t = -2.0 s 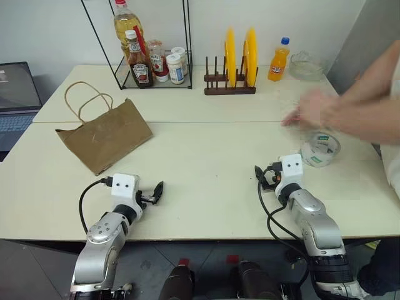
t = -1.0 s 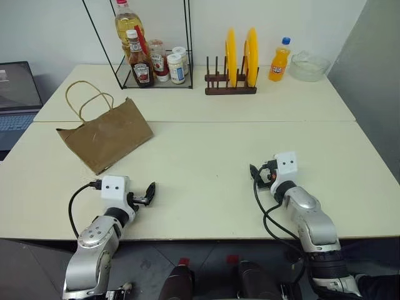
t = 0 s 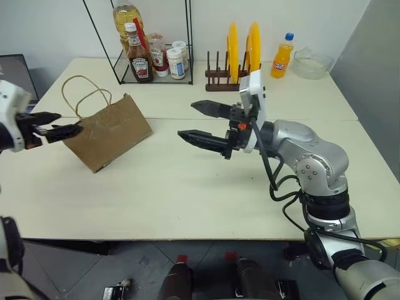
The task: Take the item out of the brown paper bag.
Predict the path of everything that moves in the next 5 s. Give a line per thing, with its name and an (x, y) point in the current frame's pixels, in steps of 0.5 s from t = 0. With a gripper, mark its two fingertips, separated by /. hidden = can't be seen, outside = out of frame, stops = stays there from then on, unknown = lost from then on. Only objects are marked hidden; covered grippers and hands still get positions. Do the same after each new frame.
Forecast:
brown paper bag: (106, 134) (103, 134) (115, 130) (187, 130) (202, 131) (200, 130) (200, 130) (196, 130) (199, 133) (203, 135) (206, 142)
left gripper: (83, 127)/(61, 116) (102, 134)/(100, 131) (109, 124)/(107, 122) (180, 122)/(178, 120) (196, 122)/(194, 120) (193, 122)/(191, 118) (175, 127)/(170, 100) (151, 152)/(138, 132) (156, 164)/(140, 147) (162, 176)/(142, 161) (162, 185)/(143, 170)
right gripper: (177, 133)/(191, 104) (177, 126)/(196, 97) (193, 131)/(212, 105) (206, 136)/(226, 108) (216, 132)/(236, 108) (226, 132)/(248, 111) (228, 130)/(250, 110) (236, 104)/(252, 90) (228, 115)/(239, 105) (220, 125)/(225, 121) (222, 146)/(223, 144)

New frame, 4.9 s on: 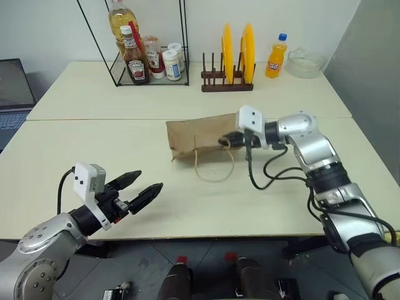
brown paper bag: (204, 137) (211, 157) (212, 164) (211, 163) (211, 163) (211, 160) (210, 157) (209, 157) (213, 154) (218, 151) (220, 151)
left gripper: (163, 183)/(141, 171) (160, 192)/(147, 166) (181, 205)/(182, 173) (206, 207)/(212, 183) (224, 189)/(224, 185) (222, 173)/(221, 169) (219, 166)/(219, 163) (219, 165)/(219, 162) (220, 148)/(219, 145) (220, 127)/(219, 124) (223, 113)/(223, 110)
right gripper: (218, 141)/(220, 139) (232, 160)/(233, 157) (240, 181)/(241, 178) (245, 190)/(246, 188) (248, 197)/(249, 194) (239, 213)/(238, 192) (227, 205)/(224, 185) (220, 198)/(218, 190) (219, 200)/(219, 196) (220, 204)/(220, 201) (219, 205)/(220, 202)

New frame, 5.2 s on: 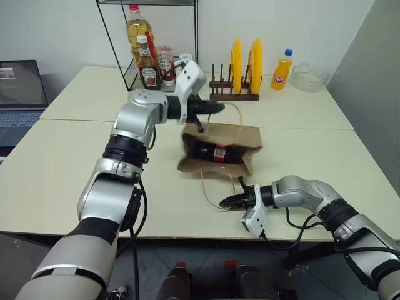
brown paper bag: (220, 151) (222, 149) (222, 150) (220, 148) (221, 149) (222, 149) (223, 149) (223, 150) (224, 152) (222, 147) (222, 143)
cola bottle with red label: (218, 153) (220, 153) (221, 152) (218, 150) (217, 149) (217, 149) (217, 150) (217, 150) (220, 155) (238, 155) (278, 151)
left gripper: (225, 107)/(224, 105) (226, 90)/(226, 87) (230, 98)/(230, 95) (234, 97)/(234, 95) (234, 97)/(233, 94) (235, 97)/(234, 95) (235, 97)/(235, 95) (236, 97)/(236, 95) (233, 97)/(232, 94) (229, 97)/(228, 94) (229, 97)/(228, 94)
right gripper: (219, 205)/(220, 202) (225, 210)/(225, 203) (245, 222)/(242, 196) (219, 189)/(224, 172) (187, 167)/(198, 151) (192, 160)/(201, 145) (195, 157)/(203, 141) (195, 157)/(201, 141) (199, 162)/(204, 145) (223, 164)/(233, 142) (259, 153)/(275, 135)

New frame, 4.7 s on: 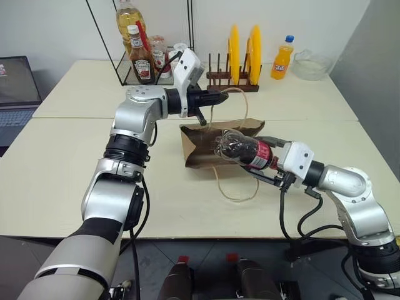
brown paper bag: (221, 144) (222, 142) (222, 140) (221, 136) (219, 132) stops
cola bottle with red label: (249, 152) (297, 150) (315, 156) (315, 161) stops
left gripper: (228, 97)/(227, 94) (229, 97)/(228, 94) (227, 96)/(226, 93) (219, 97)/(210, 86) (194, 93)/(175, 78) (167, 115)/(140, 106) (170, 152)/(138, 147) (173, 189)/(135, 188) (173, 202)/(133, 201) (174, 200)/(136, 199) (179, 193)/(141, 189)
right gripper: (238, 163)/(251, 137) (274, 147)/(290, 133) (288, 150)/(305, 138) (280, 152)/(300, 135) (275, 151)/(298, 135) (270, 160)/(294, 146) (263, 173)/(288, 162) (256, 185)/(282, 178) (251, 188)/(275, 180) (253, 186)/(277, 178) (258, 183)/(282, 175)

